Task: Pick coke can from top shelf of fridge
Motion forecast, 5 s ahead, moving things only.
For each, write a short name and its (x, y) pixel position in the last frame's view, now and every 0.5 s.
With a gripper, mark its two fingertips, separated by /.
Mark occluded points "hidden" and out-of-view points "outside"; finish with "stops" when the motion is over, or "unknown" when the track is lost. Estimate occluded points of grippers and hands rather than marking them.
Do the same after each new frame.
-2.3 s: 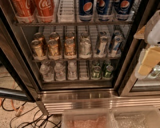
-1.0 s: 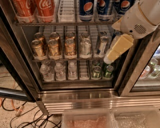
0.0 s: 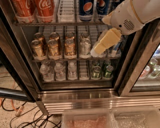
robot gripper with yellow fingers: (92, 54)/(102, 20) (76, 48)/(90, 16) (61, 42)/(79, 11) (48, 37)/(69, 7) (43, 35)/(65, 6) (39, 34)/(62, 6) (35, 30)/(60, 6) (33, 24)/(58, 3) (30, 20)/(55, 1) (32, 20)/(54, 4) (34, 20)/(53, 6)

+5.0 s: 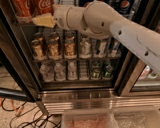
red Coca-Cola can: (45, 8) (45, 8) (45, 8) (44, 8) (44, 8) (44, 8) (44, 8) (45, 8) (45, 7) (45, 6) (44, 5)
robot gripper with yellow fingers: (34, 20)/(53, 6) (35, 18)/(52, 6) (36, 16)/(52, 6) (36, 14)/(52, 5) (36, 13)/(52, 3) (36, 12)/(53, 3) (35, 12)/(53, 2) (36, 11)/(52, 3) (37, 10)/(52, 4) (36, 10)/(51, 3) (35, 8)/(50, 2)

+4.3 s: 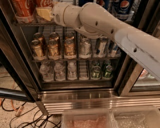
red Coca-Cola can: (45, 7) (44, 5) (43, 4) (43, 3) (43, 2) (43, 1) (43, 0) (45, 1) (48, 4) (51, 9) (56, 13)
robot gripper with yellow fingers: (37, 10)/(52, 3) (35, 8)/(51, 2) (34, 7)/(50, 1) (33, 5)/(49, 0) (33, 4)/(49, 0) (33, 3)/(49, 0) (33, 1)/(50, 0) (34, 2)/(51, 0) (37, 6)/(54, 0) (42, 12)/(58, 4) (47, 18)/(63, 8)

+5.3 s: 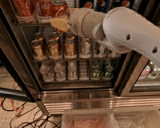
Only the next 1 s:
red Coca-Cola can: (60, 16) (66, 23) (72, 31)
robot gripper with yellow fingers: (51, 21)/(67, 11) (57, 28)/(73, 18) (64, 36)/(80, 26)

